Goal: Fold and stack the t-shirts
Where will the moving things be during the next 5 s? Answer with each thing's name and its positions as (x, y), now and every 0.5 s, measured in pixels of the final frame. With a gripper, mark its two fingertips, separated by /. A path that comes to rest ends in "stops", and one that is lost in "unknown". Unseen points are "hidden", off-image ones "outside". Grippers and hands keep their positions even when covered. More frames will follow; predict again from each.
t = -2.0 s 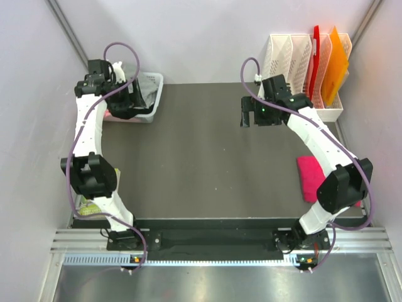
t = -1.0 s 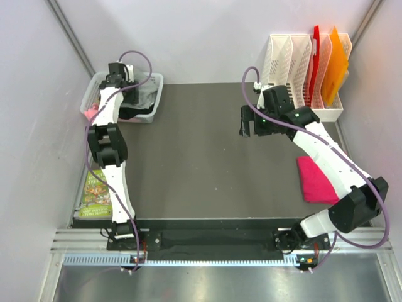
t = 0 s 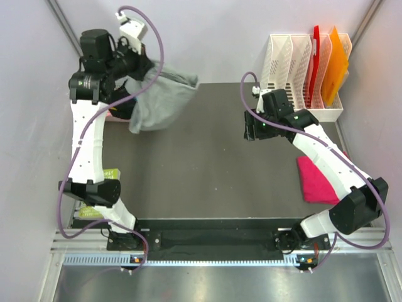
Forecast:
grey t-shirt: (160, 98) (179, 133) (209, 159) (206, 179) (204, 187) (204, 187) (197, 165) (194, 146) (196, 137) (187, 137) (185, 134)
robot's left gripper: (153, 64)/(153, 64) (188, 120)/(188, 120) (214, 140)/(214, 141) (215, 150)/(217, 151) (193, 161)/(196, 163) (192, 164)/(196, 166) (197, 153)/(197, 153) (186, 121)/(186, 121) (215, 112)/(215, 112) (158, 111)/(158, 111) (168, 93)/(168, 93)
robot's right gripper: (245, 136)/(258, 134) (253, 131)/(265, 129) (258, 129)/(269, 128) (257, 133)/(269, 131) (250, 144)/(261, 141) (248, 145)/(259, 143) (250, 144)/(257, 142) (244, 144)/(246, 144) (236, 153)/(237, 152) (230, 158)/(232, 157) (214, 163)/(220, 160)

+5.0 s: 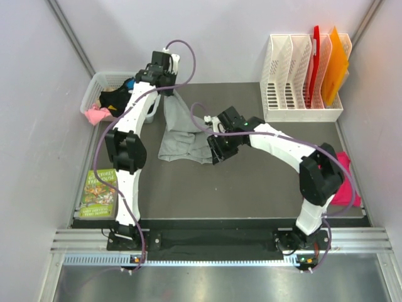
grey t-shirt: (185, 134) (185, 135) (185, 135) (185, 135) (186, 128) (199, 132) (202, 165) (198, 154) (195, 151) stops
robot's left gripper: (168, 93)/(168, 93) (168, 101)/(168, 101) (168, 104)/(168, 104) (167, 103)/(167, 103) (160, 93)/(160, 93) (141, 106)/(141, 106) (156, 173)/(156, 173) (155, 136)/(155, 136) (134, 135)/(148, 150) (138, 167)/(148, 180) (148, 171)/(151, 174)
robot's right gripper: (214, 163)/(220, 160) (211, 164)/(217, 161) (211, 155)/(216, 153) (212, 157)/(213, 157) (222, 141)/(222, 141) (253, 121)/(253, 121) (271, 138)/(271, 138) (268, 133)/(268, 133) stops

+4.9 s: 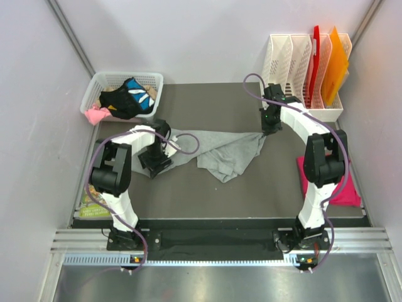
grey t-shirt: (195, 151) (200, 149) (203, 157) (217, 171) (211, 158) (206, 154) (205, 154) (205, 154) (205, 154) (205, 156) (205, 158)
robot's left gripper: (145, 169)/(152, 178) (151, 158)/(151, 158) (129, 126)/(129, 126) (126, 141)/(126, 141) (146, 135)/(146, 135) (148, 122)/(153, 131) (140, 147)/(146, 155) (140, 158)/(146, 165) (141, 162)/(146, 168) (135, 175)/(139, 181) (137, 156)/(141, 162)
robot's right gripper: (266, 134)/(266, 134) (267, 133)/(267, 133) (282, 140)/(282, 140) (290, 144)/(290, 144) (279, 122)/(279, 122) (275, 126)/(283, 128) (254, 161)/(259, 160) (243, 171)/(247, 171) (243, 184)/(247, 183) (246, 191)/(249, 191) (254, 197)/(257, 197)

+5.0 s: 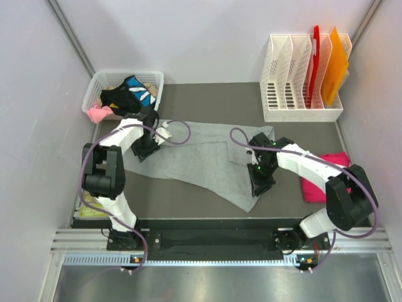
robot's left gripper: (137, 156)/(141, 162) (139, 159)/(143, 164) (140, 167)/(145, 172) (151, 186)/(154, 192) (142, 147)/(147, 153) (134, 158)/(139, 163) (134, 161)/(138, 165) (138, 163)/(138, 163) stops
robot's right gripper: (253, 195)/(256, 195) (235, 176)/(237, 176) (243, 190)/(246, 190) (259, 205)/(262, 205) (252, 171)/(260, 171) (266, 162)/(274, 163) (265, 161)/(273, 162) (263, 161)/(270, 162) (260, 162)/(268, 163) (260, 161)/(270, 163) (262, 163)/(267, 164)

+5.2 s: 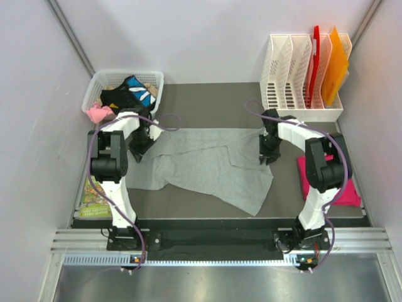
grey t-shirt: (204, 164) (204, 164) (204, 164) (204, 164) (204, 164) (212, 153) (192, 164) (157, 192) (154, 196) stops
robot's left gripper: (139, 162)/(139, 162) (139, 162)/(139, 162) (138, 161)/(138, 161) (137, 159)/(137, 159) (136, 142)/(136, 142) (119, 100)/(119, 100) (80, 84)/(80, 84) (102, 102)/(102, 102) (115, 121)/(115, 121) (117, 133)/(117, 133) (120, 131)/(120, 131)
robot's right gripper: (262, 163)/(266, 164) (263, 164)/(267, 164) (264, 165)/(266, 166) (266, 164)/(266, 164) (265, 148)/(265, 148) (288, 106)/(288, 106) outside (308, 97)/(308, 97) (231, 159)/(239, 154) (185, 169)/(193, 163) (168, 181)/(173, 176)

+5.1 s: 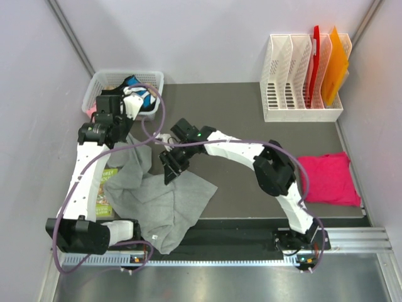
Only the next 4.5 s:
grey t-shirt: (155, 197) (155, 197) (155, 197) (155, 197) (155, 197) (163, 185) (181, 157) (217, 146) (236, 171) (223, 190)
robot's left gripper: (121, 131)/(121, 131) (118, 131)/(118, 131) (115, 135)/(115, 135) (115, 136)/(115, 136) (115, 137)/(115, 137) (115, 136)/(115, 136) (104, 105)/(104, 105) (116, 101)/(116, 101) (84, 116)/(84, 116) (113, 144)/(113, 144)
robot's right gripper: (165, 184)/(171, 179) (165, 191)/(170, 186) (176, 192)/(181, 187) (170, 186)/(174, 182) (169, 186)/(171, 184) (170, 184)/(170, 184) (220, 114)/(220, 114) (276, 110)/(276, 110) (358, 133)/(358, 133) (306, 127)/(306, 127)

